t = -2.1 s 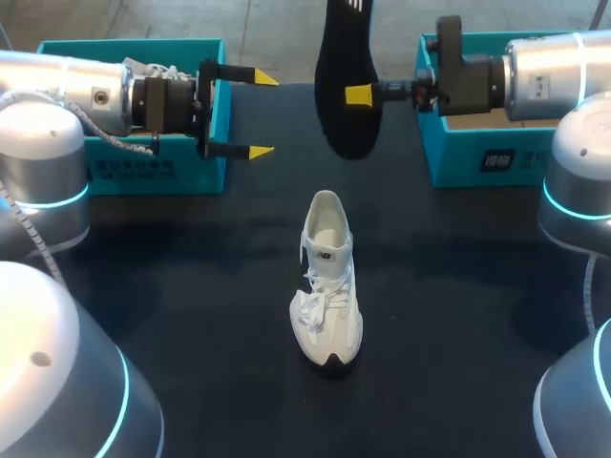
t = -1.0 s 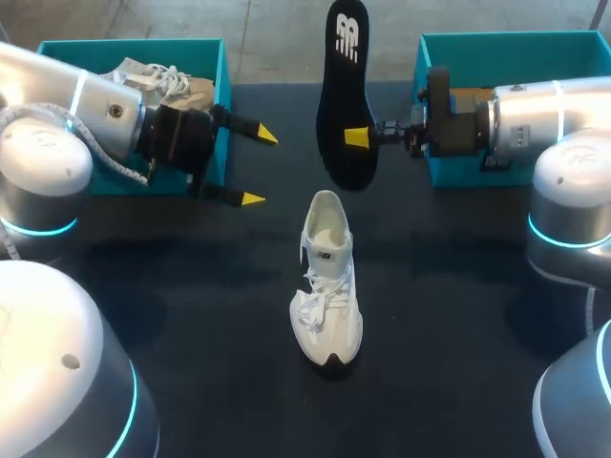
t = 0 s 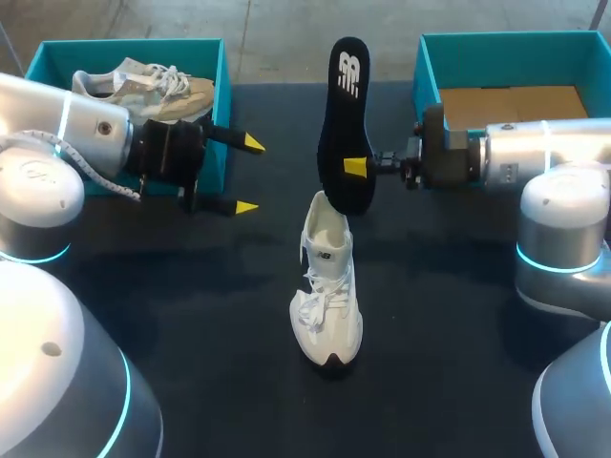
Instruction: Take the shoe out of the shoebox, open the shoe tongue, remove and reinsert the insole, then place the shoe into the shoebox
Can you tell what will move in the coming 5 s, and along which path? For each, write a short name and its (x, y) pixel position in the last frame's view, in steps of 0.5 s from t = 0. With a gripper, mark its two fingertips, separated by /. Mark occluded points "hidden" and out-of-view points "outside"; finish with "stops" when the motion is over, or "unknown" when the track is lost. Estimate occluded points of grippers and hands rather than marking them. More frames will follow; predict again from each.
black insole with white logo: (347, 129) (342, 134) (336, 138) (329, 141) (324, 145) (321, 149) (319, 155) (317, 162) (319, 175) (320, 188) (321, 199)
robot's left gripper: (261, 153)/(256, 204) (263, 152)/(258, 203) (266, 157)/(259, 208) (267, 178)/(260, 226) (268, 190)/(260, 235) (275, 196)/(271, 239) (282, 202)/(281, 244) (280, 203)/(279, 246) stops
robot's right gripper: (345, 165)/(345, 164) (339, 171)/(339, 170) (335, 172)/(336, 171) (327, 174)/(327, 173) (321, 179)/(322, 178) (319, 182)/(319, 182) (320, 188)/(320, 187) (315, 196)/(315, 195) (319, 207)/(319, 206) (321, 221)/(321, 220) (322, 232)/(322, 231)

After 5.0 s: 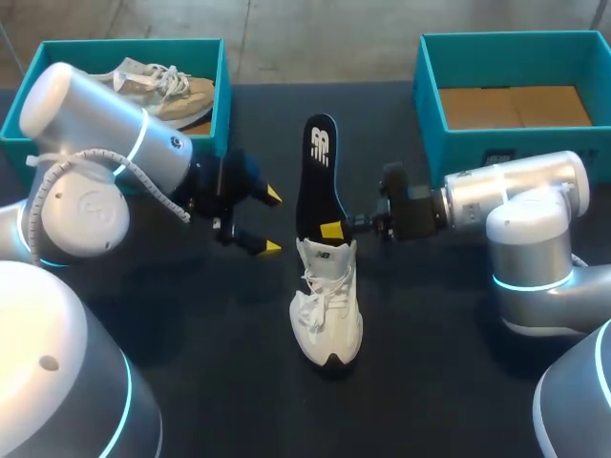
black insole with white logo: (321, 199) (323, 199) (324, 198) (324, 199) (322, 211) (323, 220) (325, 223) (325, 226) (324, 235) (324, 244) (325, 246)
robot's right gripper: (322, 232)/(322, 231) (321, 231)/(323, 227) (320, 226)/(322, 219) (318, 214)/(318, 213) (318, 229)/(318, 228) (318, 243)/(319, 242) (316, 225)/(317, 219) (319, 221)/(319, 221) (318, 234)/(318, 233) (313, 239)/(314, 237) (318, 221)/(319, 219)

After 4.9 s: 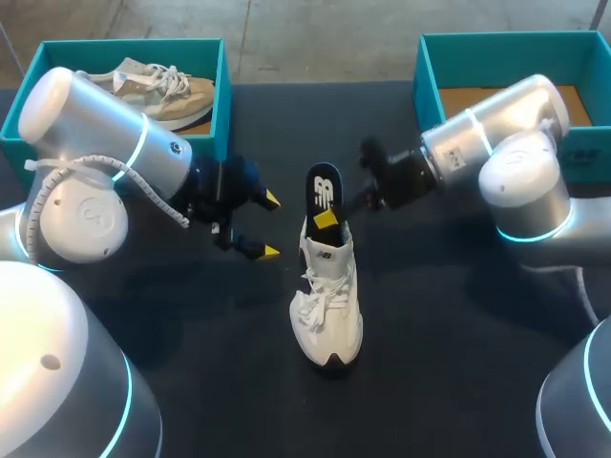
black insole with white logo: (325, 244) (325, 254) (325, 267) (326, 268) (326, 271) (326, 281) stops
robot's right gripper: (317, 224)/(318, 222) (317, 229)/(317, 229) (317, 247)/(317, 247) (316, 233)/(318, 230) (322, 230)/(322, 230) (319, 249)/(319, 249) (312, 243)/(314, 241) (310, 223)/(313, 220) (309, 218)/(310, 218) (306, 217)/(308, 215) (304, 206)/(307, 200)

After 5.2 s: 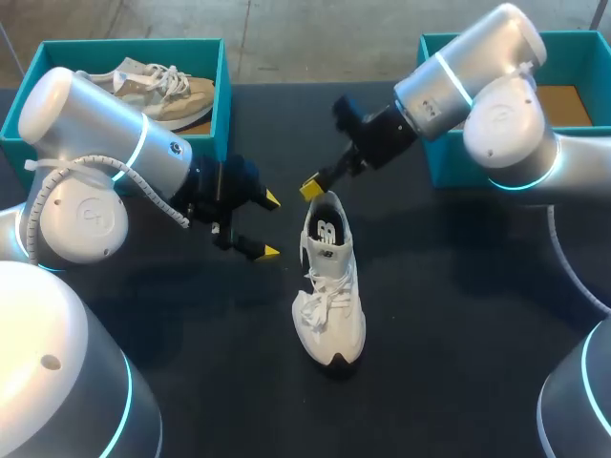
robot's left gripper: (275, 209)/(275, 252) (275, 209)/(275, 252) (275, 210)/(275, 252) (250, 192)/(252, 235) (209, 163)/(208, 203) (182, 137)/(184, 179) (164, 129)/(170, 172) (169, 125)/(175, 167) stops
robot's right gripper: (304, 196)/(307, 191) (318, 190)/(318, 190) (319, 186)/(319, 186) (316, 198)/(316, 198) (319, 223)/(319, 223) (317, 221)/(317, 221) (326, 235)/(326, 235) (327, 245)/(327, 245) (328, 250)/(328, 250) (330, 231)/(330, 231) (326, 237)/(326, 237)

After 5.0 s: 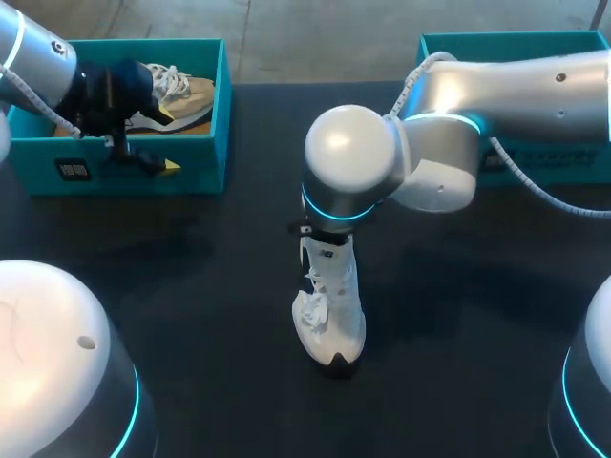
robot's right gripper: (326, 237)/(326, 237) (329, 224)/(329, 224) (328, 231)/(328, 231) (328, 237)/(328, 237) (334, 250)/(334, 250) (331, 249)/(331, 249) (325, 245)/(325, 245) (329, 248)/(329, 248) (328, 250)/(328, 250) (322, 250)/(322, 250) (321, 253)/(339, 254)

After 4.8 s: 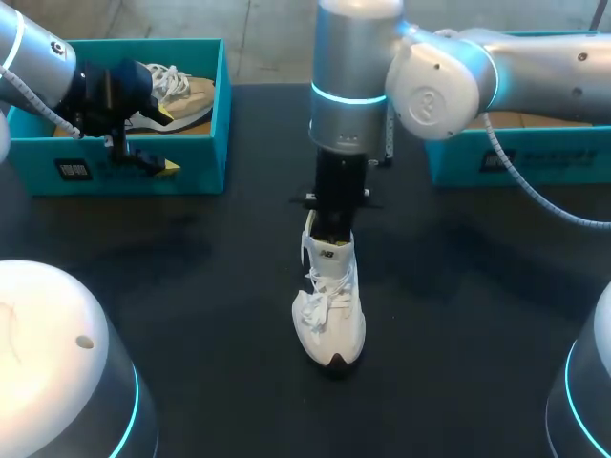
robot's right gripper: (329, 254)/(332, 254) (310, 255)/(350, 258) (301, 254)/(351, 255) (303, 251)/(353, 251) (302, 242)/(353, 241) (311, 240)/(356, 240) (320, 270)/(346, 271) (321, 272)/(343, 273) (326, 259)/(341, 259) (323, 254)/(338, 254) (321, 236)/(342, 232)

